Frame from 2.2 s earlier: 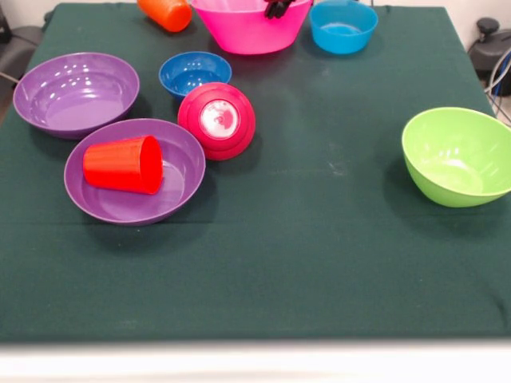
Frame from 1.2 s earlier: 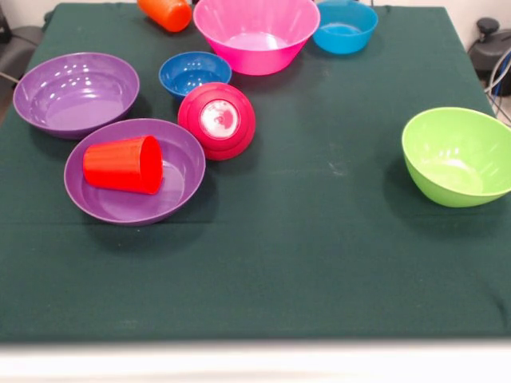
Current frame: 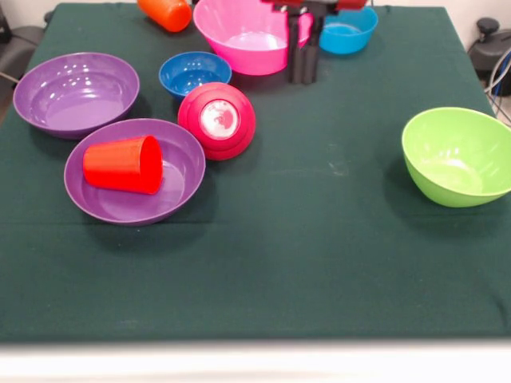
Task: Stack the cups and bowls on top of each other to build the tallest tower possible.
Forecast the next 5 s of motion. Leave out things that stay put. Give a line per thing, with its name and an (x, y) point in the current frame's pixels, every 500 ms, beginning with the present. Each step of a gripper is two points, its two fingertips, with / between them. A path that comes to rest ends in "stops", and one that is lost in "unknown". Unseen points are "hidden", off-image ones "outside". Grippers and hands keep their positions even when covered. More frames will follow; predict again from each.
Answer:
robot gripper: (295, 82)/(309, 82) (387, 45)/(404, 46) (468, 26)/(487, 29) outside (446, 46)/(462, 49) (422, 72)/(438, 73) (377, 118)/(393, 117) (354, 125)/(372, 124) (337, 133)/(383, 130) (334, 141)/(379, 137) (338, 133)/(383, 128)

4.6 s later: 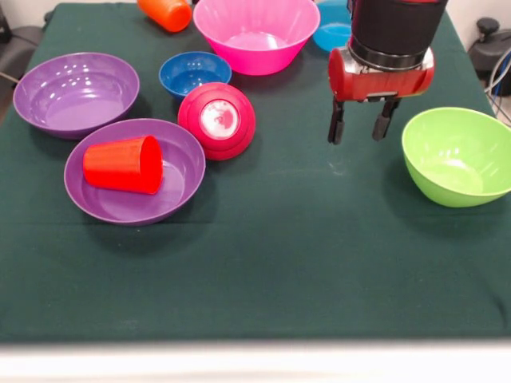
green bowl: (461, 156) (461, 156) (461, 156) (461, 156) (460, 157) (453, 158) (450, 163) (425, 154) (360, 113) (304, 92) (320, 61)
robot gripper: (334, 143)/(378, 139) (340, 130)/(384, 126) (356, 118)/(402, 113) (377, 145)/(421, 140) (391, 171)/(431, 166) (380, 174)/(406, 169) (384, 173)/(402, 167) (362, 149)/(378, 144) (290, 105)/(308, 100) (224, 84)/(243, 81) (244, 51)/(263, 46)

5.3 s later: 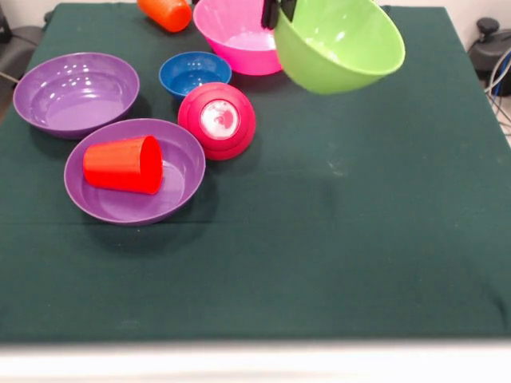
green bowl: (338, 40) (302, 26) (272, 20) (274, 12) (273, 14) (252, 30) stops
robot gripper: (268, 28)/(287, 21) (240, 13)/(257, 4) (214, 8)/(230, 2) (219, 1)/(233, 0) outside outside outside outside (287, 45)/(336, 37) (299, 103)/(346, 91) (288, 166)/(335, 154)

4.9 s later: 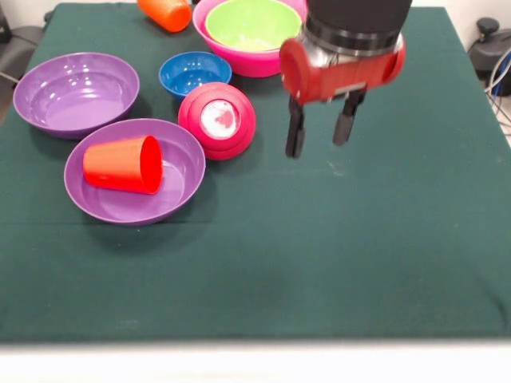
robot gripper: (293, 156)/(339, 144) (267, 207)/(319, 195) (243, 211)/(298, 200) (228, 158)/(287, 149) (124, 106)/(193, 102) (21, 83)/(85, 80) (20, 80)/(78, 78) (46, 96)/(102, 93) (57, 114)/(111, 110) (67, 123)/(118, 118) (73, 124)/(123, 119)

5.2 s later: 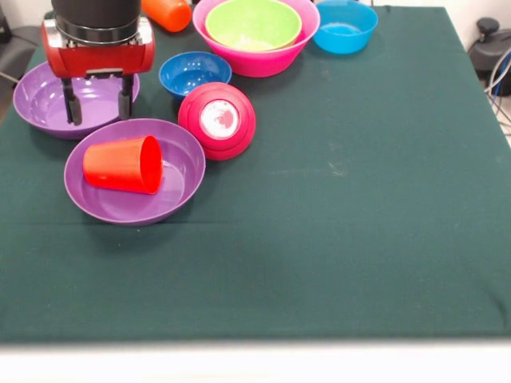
red cup: (125, 165) (125, 165) (124, 166) (131, 164) (162, 148) (164, 149) (174, 107) (189, 51) (231, 34) (365, 202) hidden
small pinkish-red bowl: (216, 121) (216, 121) (216, 121) (218, 121) (226, 118) (234, 116) (234, 116) (234, 116) (231, 115) (220, 115) (217, 116)
robot gripper: (75, 124)/(125, 119) (93, 140)/(141, 134) (107, 153)/(153, 145) (119, 162)/(157, 154) (129, 167)/(143, 165) (133, 169)/(147, 166) (141, 120)/(155, 117) (148, 72)/(163, 69) outside outside (154, 61)/(210, 57)

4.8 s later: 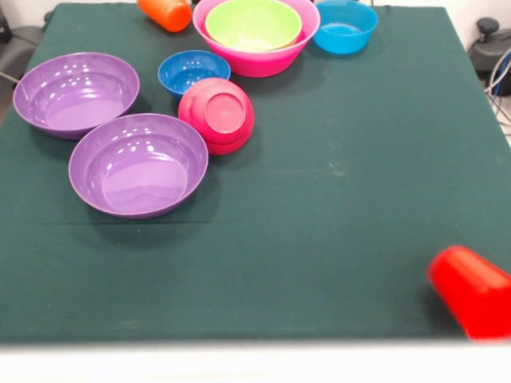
robot gripper: outside (147, 69)/(203, 65) (82, 145)/(142, 143) (116, 164)/(167, 158) (152, 177)/(196, 167) (175, 162)/(220, 151) (149, 144)/(200, 135) (128, 146)/(182, 138) (133, 163)/(185, 154) (146, 174)/(193, 164) (161, 180)/(205, 168)

